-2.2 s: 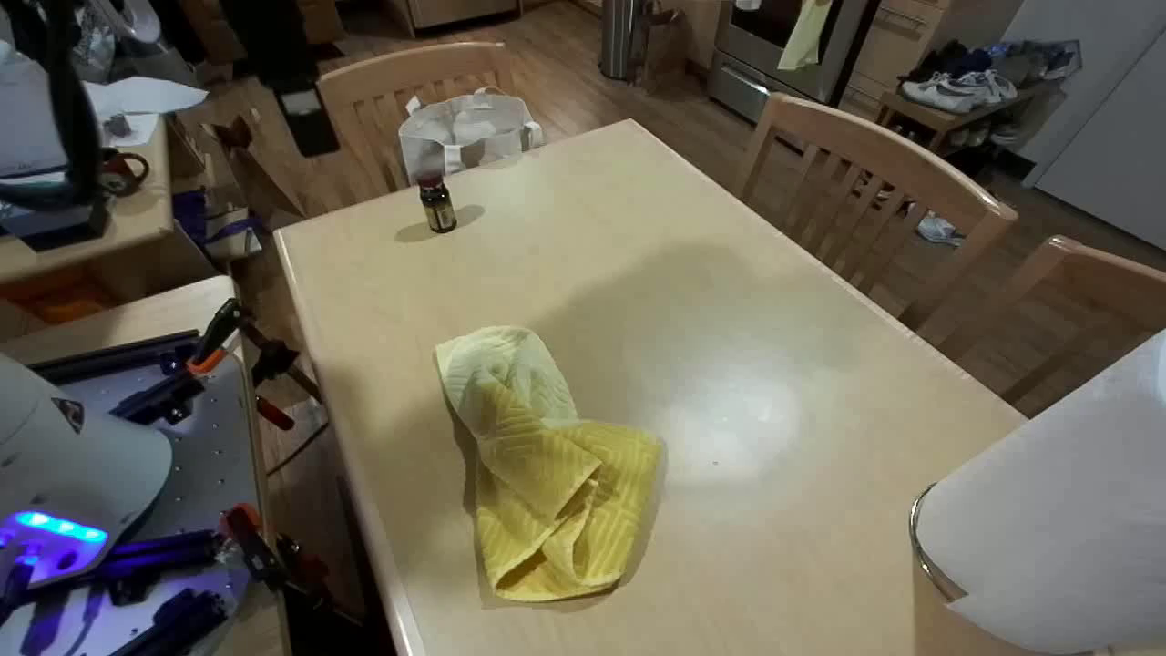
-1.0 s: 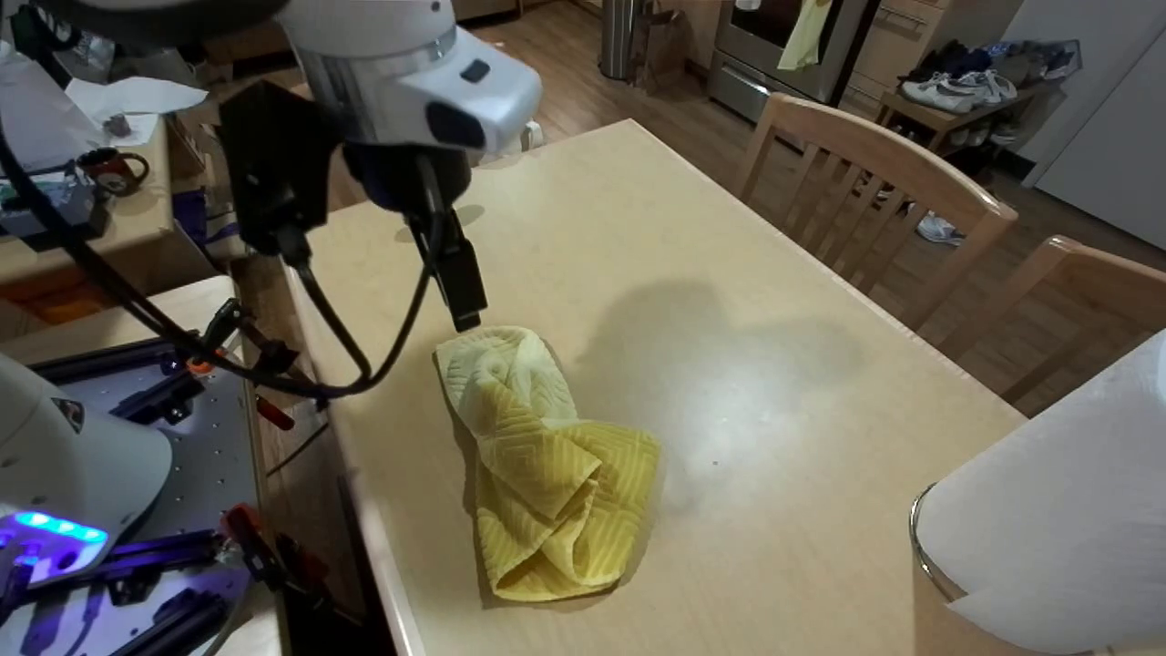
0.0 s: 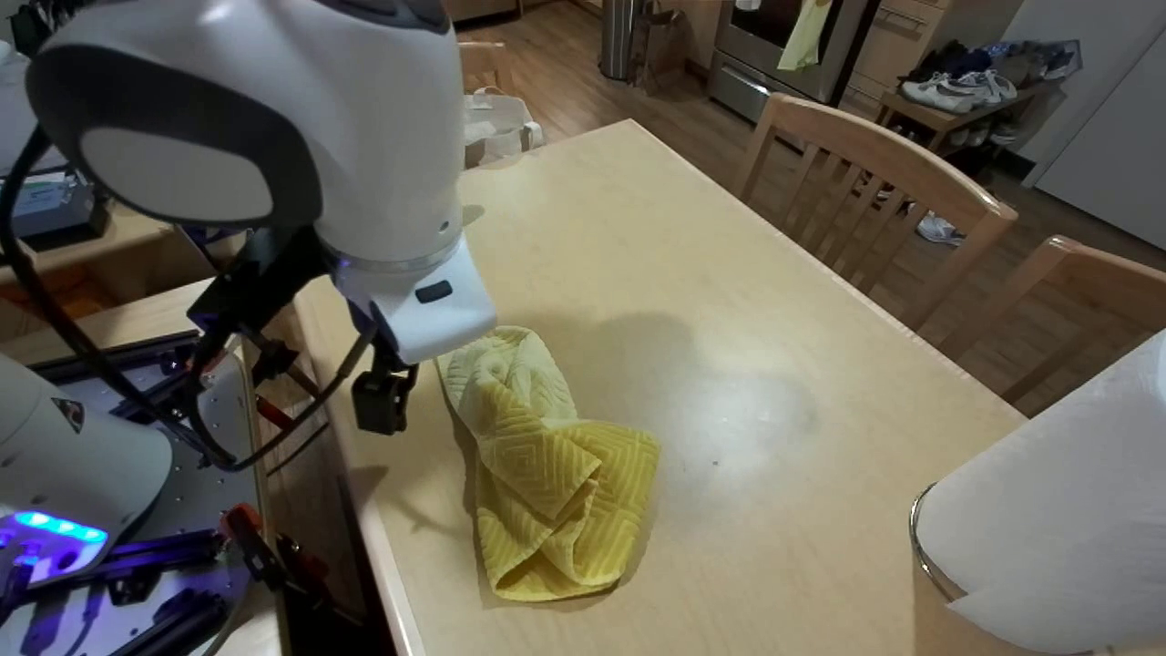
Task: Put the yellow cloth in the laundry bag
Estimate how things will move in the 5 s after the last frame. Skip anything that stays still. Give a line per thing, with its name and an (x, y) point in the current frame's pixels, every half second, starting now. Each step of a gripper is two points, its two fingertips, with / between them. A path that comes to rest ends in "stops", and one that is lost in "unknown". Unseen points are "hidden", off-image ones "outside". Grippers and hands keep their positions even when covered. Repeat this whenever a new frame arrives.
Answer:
yellow cloth: (543, 472) (543, 472) (543, 472) (553, 441) (564, 410) (573, 372) (554, 243) (537, 122) (520, 37) (486, 16) (462, 11)
gripper: (395, 424)/(427, 352) (432, 423)/(481, 359) (484, 418)/(531, 356) (477, 428)/(521, 375) (504, 419)/(526, 388) (551, 305)/(553, 292) (512, 118)/(509, 108) (503, 92)/(498, 82) outside outside outside

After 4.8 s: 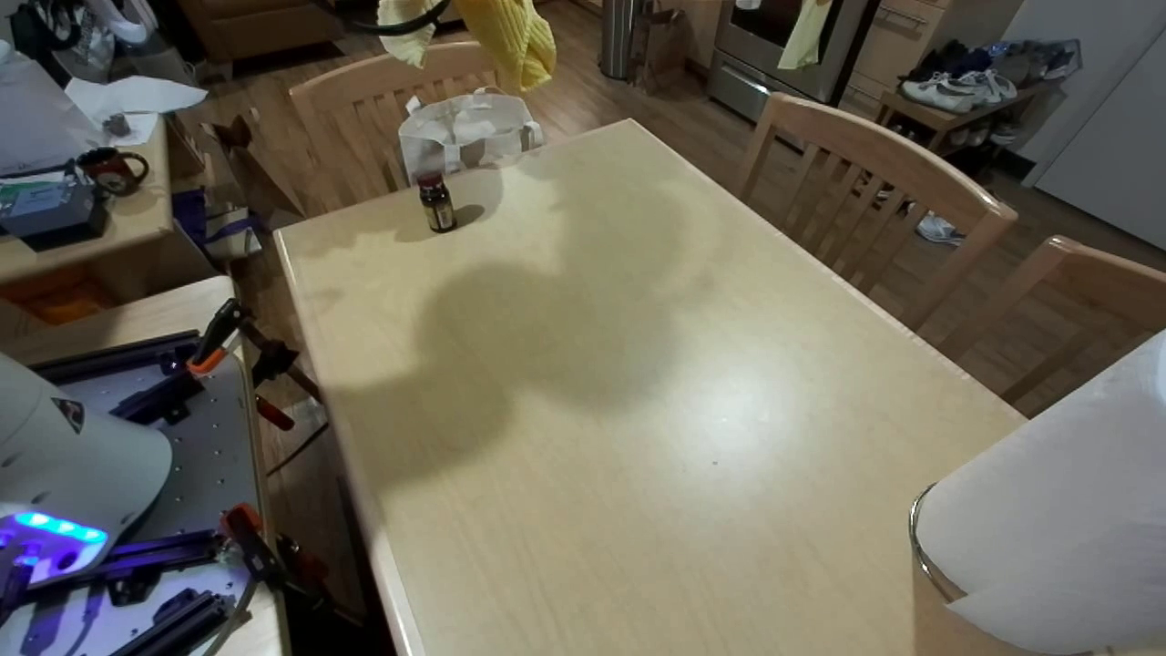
yellow cloth: (483, 11) (433, 14) (426, 64) (420, 97) (413, 130) (408, 157) stops
gripper: outside outside (404, 35)/(394, 33) (392, 49)/(381, 48) (397, 63)/(377, 64) (424, 22)/(379, 26) outside outside (459, 27)/(409, 29) (435, 60)/(388, 57) (429, 56)/(384, 49)

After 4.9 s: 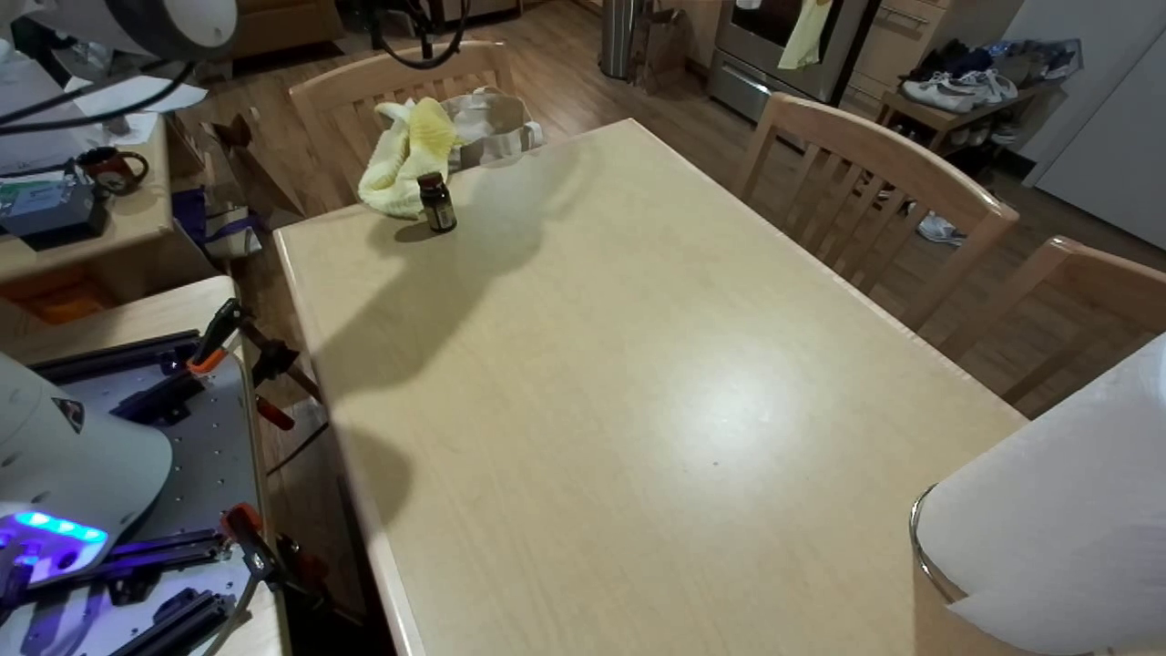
yellow cloth: (408, 157) (408, 157) (408, 157) (408, 157) (408, 159) (409, 159) (409, 157) (407, 127) (410, 111) (426, 108) (441, 110)
gripper: (427, 59)/(382, 51) (429, 57)/(385, 50) (433, 88)/(390, 76) (414, 129)/(375, 104) (407, 161)/(375, 135) (400, 164)/(384, 151) (397, 140)/(394, 137) (389, 92)/(385, 90) (384, 72)/(380, 71) (407, 86)/(403, 86) (417, 78)/(413, 80)

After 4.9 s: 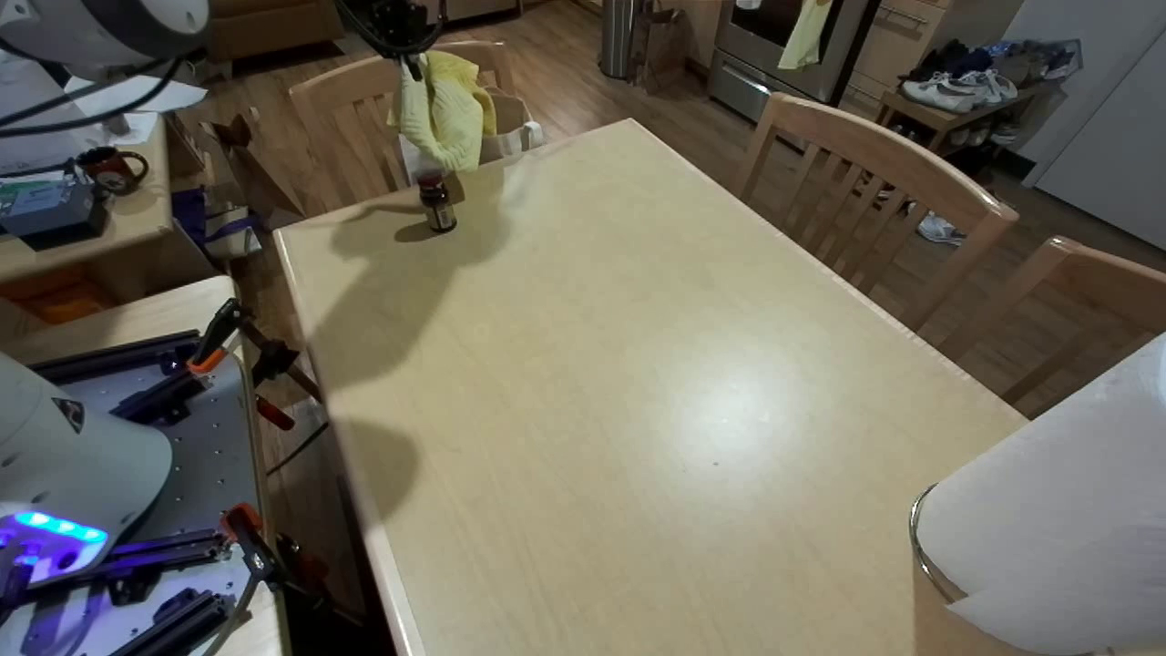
yellow cloth: (443, 109) (433, 115) (430, 113) (430, 108) (430, 103) (433, 96) (450, 86) (466, 85) (464, 109) (458, 117) (457, 117)
gripper: (417, 80)/(414, 81) (400, 86)/(397, 89) (409, 71)/(407, 75) (402, 47)/(400, 52) (413, 68)/(412, 72) (417, 61)/(416, 66) (440, 38)/(439, 43) (459, 37)/(459, 42) (438, 82)/(437, 86) (427, 98)/(426, 102) (429, 94)/(427, 103)

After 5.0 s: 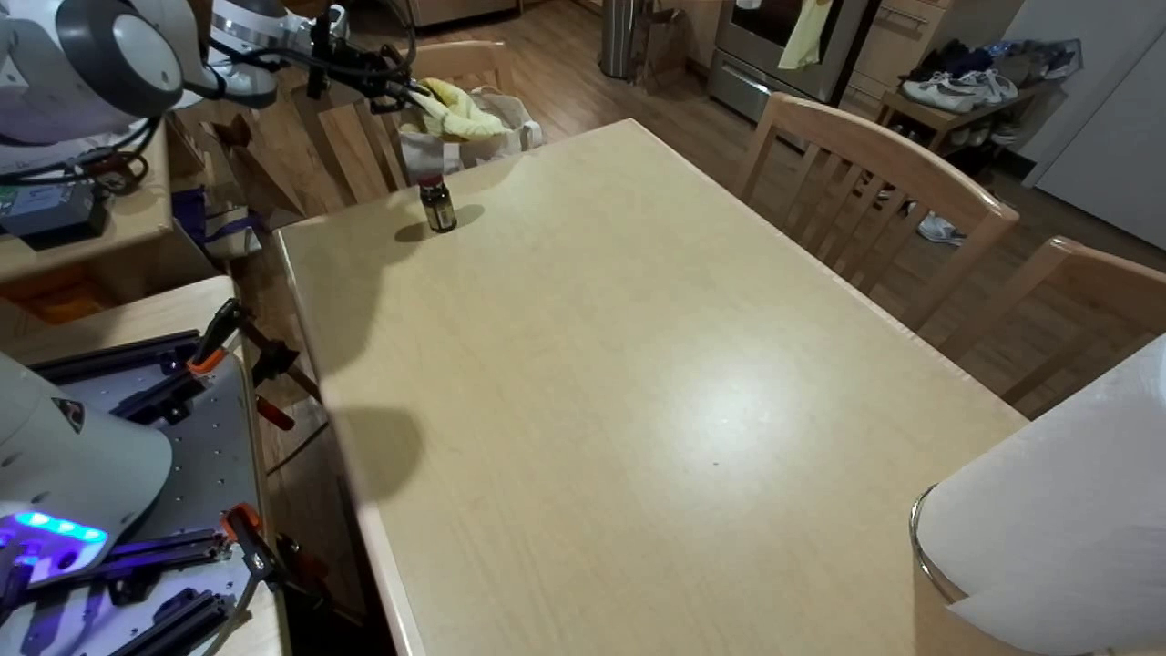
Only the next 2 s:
gripper: (429, 94)/(427, 103) (418, 47)/(411, 80) (407, 14)/(383, 55) (431, 52)/(394, 79) (434, 65)/(393, 84)

